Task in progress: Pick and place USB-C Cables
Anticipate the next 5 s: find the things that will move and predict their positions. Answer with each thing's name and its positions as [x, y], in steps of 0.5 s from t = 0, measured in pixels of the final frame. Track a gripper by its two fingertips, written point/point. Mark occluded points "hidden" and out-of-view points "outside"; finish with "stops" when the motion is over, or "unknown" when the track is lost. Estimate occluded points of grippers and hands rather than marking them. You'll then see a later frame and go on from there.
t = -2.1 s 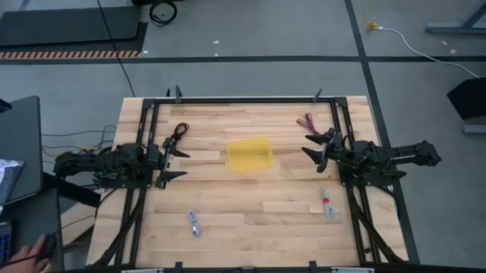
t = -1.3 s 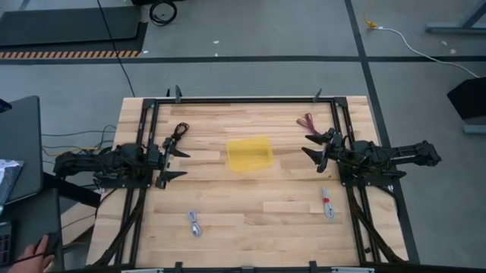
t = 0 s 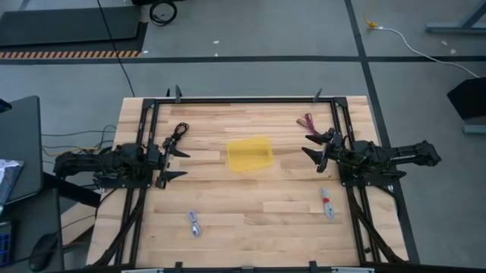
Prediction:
robot's left gripper: [190, 156]/[187, 172] [190, 156]/[187, 172] [186, 153]/[182, 167] [186, 153]/[180, 165] [186, 153]/[180, 166] [190, 151]/[187, 164] [179, 137]/[179, 152] [170, 120]/[178, 134] [165, 123]/[174, 135] [161, 125]/[171, 133] [168, 130]/[176, 136]
robot's right gripper: [301, 147]/[305, 136] [301, 147]/[305, 136] [301, 147]/[305, 136] [303, 145]/[306, 134] [321, 129]/[320, 120] [322, 127]/[321, 119] [327, 135]/[323, 124] [309, 139]/[307, 126] [294, 150]/[291, 137] [286, 159]/[284, 144] [286, 165]/[282, 150]

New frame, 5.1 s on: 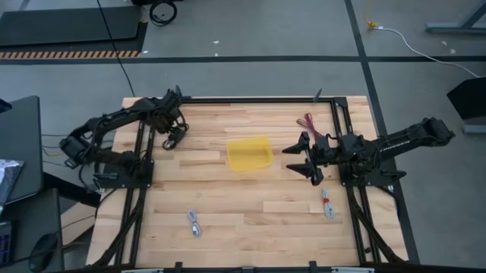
black coiled cable: [178, 134] [178, 135] [179, 135] [189, 130] [209, 130] [235, 134] [250, 143] [250, 148] [249, 150] [250, 153] [250, 155]
robot's left gripper: [168, 131]/[176, 137] [174, 136]/[182, 142] [177, 138]/[181, 142] [182, 134]/[185, 136] [217, 132]/[218, 135] [234, 140]/[234, 145] [245, 147]/[245, 151] [248, 148]/[248, 152] [247, 146]/[248, 154] [247, 146]/[248, 154] [238, 160]/[237, 169]
robot's right gripper: [286, 166]/[282, 152] [286, 169]/[282, 154] [286, 169]/[282, 154] [284, 165]/[282, 151] [284, 162]/[282, 149] [287, 168]/[283, 154] [306, 188]/[295, 173] [306, 195]/[294, 180] stops

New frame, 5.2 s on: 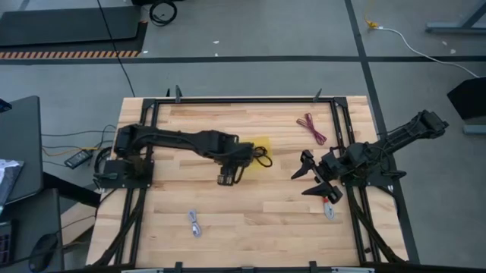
robot's left gripper: [235, 160]/[234, 169] [213, 183]/[208, 192] [204, 191]/[200, 200] [198, 201]/[198, 212] [191, 207]/[197, 216] [182, 204]/[189, 210] [182, 224]/[189, 229] [193, 220]/[202, 222] [190, 221]/[198, 222] [193, 221]/[200, 222] [203, 207]/[205, 208]
robot's right gripper: [302, 193]/[291, 178] [300, 191]/[290, 176] [299, 190]/[290, 175] [294, 197]/[285, 183] [287, 205]/[278, 192] [292, 223]/[282, 211] [292, 224]/[281, 210] [295, 228]/[283, 214] [301, 235]/[287, 222] [301, 236]/[289, 222] [295, 230]/[285, 216]

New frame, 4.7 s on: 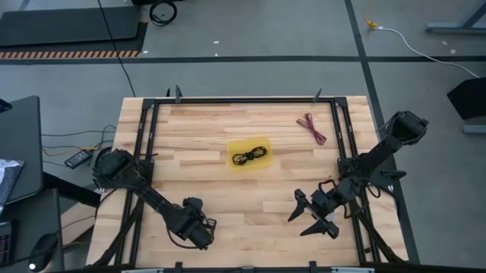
white coiled cable: hidden hidden hidden [241, 137] [243, 143] [245, 146] stops
robot's left gripper: [196, 220]/[198, 221] [212, 197]/[213, 198] [232, 162]/[232, 164] [242, 139]/[242, 141] [245, 144]/[245, 146] [245, 145]/[246, 147] [245, 141]/[247, 149] [254, 147]/[254, 155] [260, 133]/[260, 139] [263, 136]/[263, 141] [228, 140]/[228, 144]
robot's right gripper: [300, 235]/[288, 221] [294, 230]/[285, 216] [290, 224]/[283, 210] [283, 212]/[279, 197] [276, 201]/[274, 186] [276, 200]/[274, 186] [276, 200]/[274, 186] [274, 186]/[276, 173] [274, 183]/[276, 169] [284, 176]/[285, 161] [287, 159]/[293, 147]

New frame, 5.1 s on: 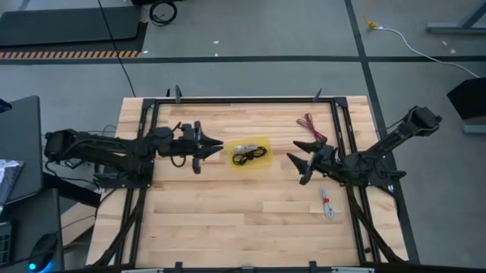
dark red coiled cable: [312, 129] [312, 129] [312, 129] [312, 129] [312, 129] [312, 129] [311, 130] [312, 128] [297, 130] [263, 143] [248, 153]
robot's left gripper: [223, 143]/[223, 147] [214, 153]/[214, 157] [209, 155]/[209, 159] [210, 159]/[210, 163] [210, 164]/[210, 167] [210, 167]/[209, 170] [210, 167]/[209, 170] [210, 166]/[209, 170] stops
robot's right gripper: [287, 153]/[293, 142] [281, 128]/[289, 118] [304, 120]/[312, 112] [306, 128]/[313, 120] [309, 129]/[316, 121] [311, 130]/[318, 123] [308, 134]/[314, 127] [311, 131]/[312, 130] [295, 117]/[295, 116] [259, 138]/[259, 137] [250, 156]/[250, 155]

